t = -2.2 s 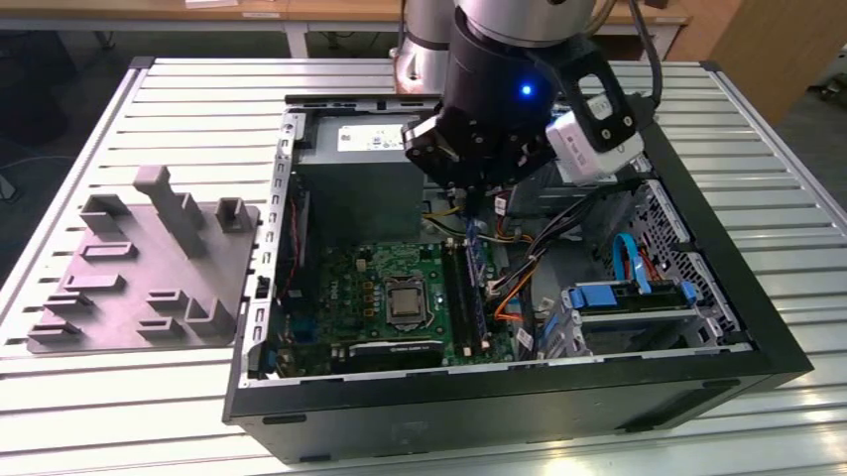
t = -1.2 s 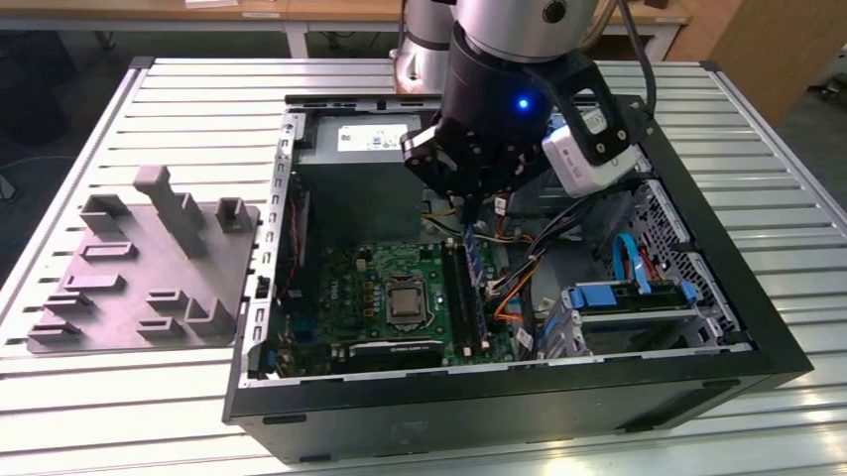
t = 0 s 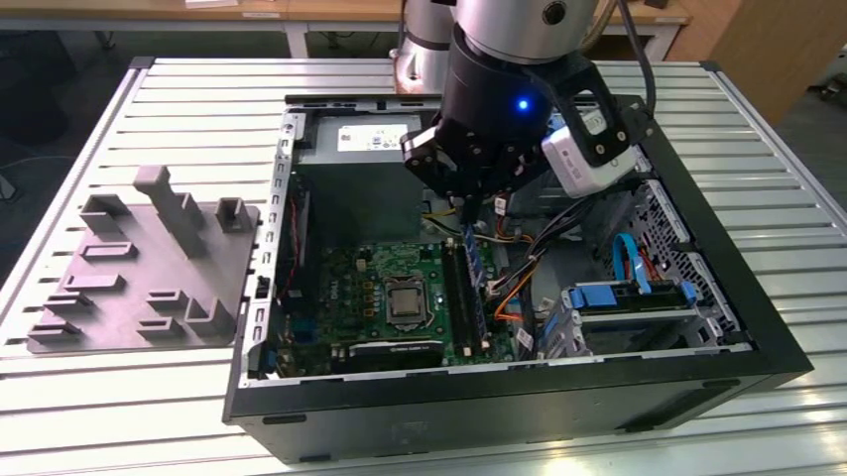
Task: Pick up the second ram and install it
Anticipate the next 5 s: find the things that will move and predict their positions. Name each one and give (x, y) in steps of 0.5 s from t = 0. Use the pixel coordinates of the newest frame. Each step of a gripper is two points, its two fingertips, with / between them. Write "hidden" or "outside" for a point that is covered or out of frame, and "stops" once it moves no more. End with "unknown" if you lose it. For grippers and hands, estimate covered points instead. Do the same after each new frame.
RAM stick: (471, 249) (471, 250) (471, 252) (470, 254) (470, 256) (469, 258) (468, 262) (468, 264) stops
gripper: (469, 226)/(467, 226) (469, 227)/(467, 227) (468, 231)/(467, 231) (468, 231)/(467, 231) (468, 232)/(466, 232) (467, 236)/(466, 237) (466, 241)/(465, 241) (466, 245)/(465, 245) (466, 248)/(464, 248) stops

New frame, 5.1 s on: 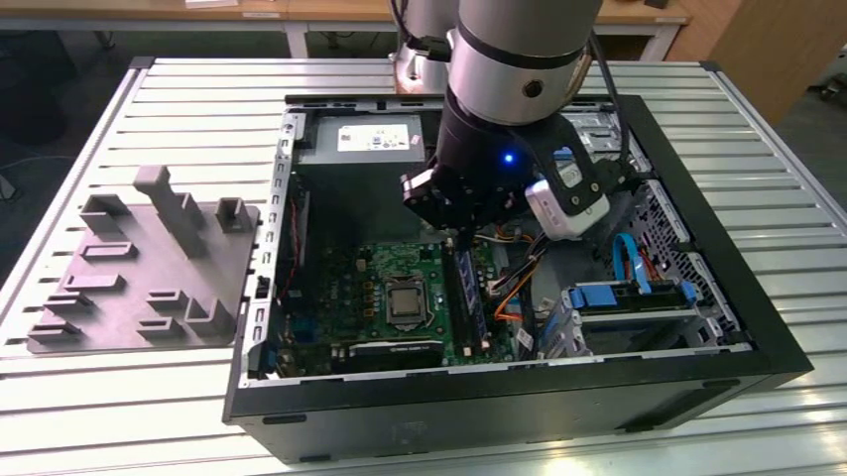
RAM stick: (467, 270) (466, 272) (466, 275) (465, 277) (464, 279) (464, 281) (463, 283) stops
gripper: (465, 252)/(464, 252) (464, 255)/(463, 255) (464, 260)/(462, 260) (463, 264)/(462, 264) (462, 267)/(461, 267) (462, 269)/(461, 270) (462, 272)/(460, 272) (461, 274)/(460, 274) stops

